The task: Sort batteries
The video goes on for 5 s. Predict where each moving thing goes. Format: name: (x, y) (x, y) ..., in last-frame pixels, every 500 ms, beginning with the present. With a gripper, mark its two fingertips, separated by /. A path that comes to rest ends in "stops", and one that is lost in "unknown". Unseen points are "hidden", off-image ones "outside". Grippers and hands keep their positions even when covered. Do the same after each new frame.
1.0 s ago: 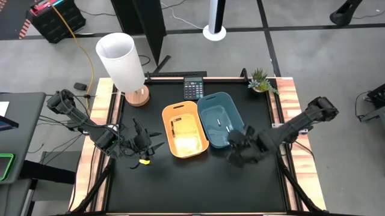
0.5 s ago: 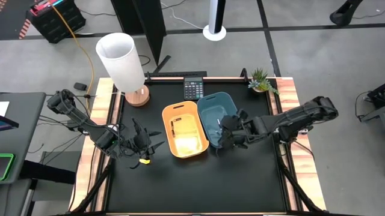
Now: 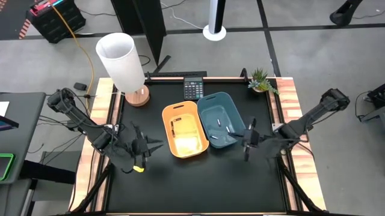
left gripper: (164, 144)/(163, 141) (164, 134)/(164, 133) (156, 128)/(156, 128) (151, 131)/(151, 130) (150, 129)/(150, 129) (150, 126)/(150, 126) stops
right gripper: (228, 133)/(228, 134) (231, 131)/(231, 131) (235, 130)/(235, 131) (239, 130)/(239, 131) stops

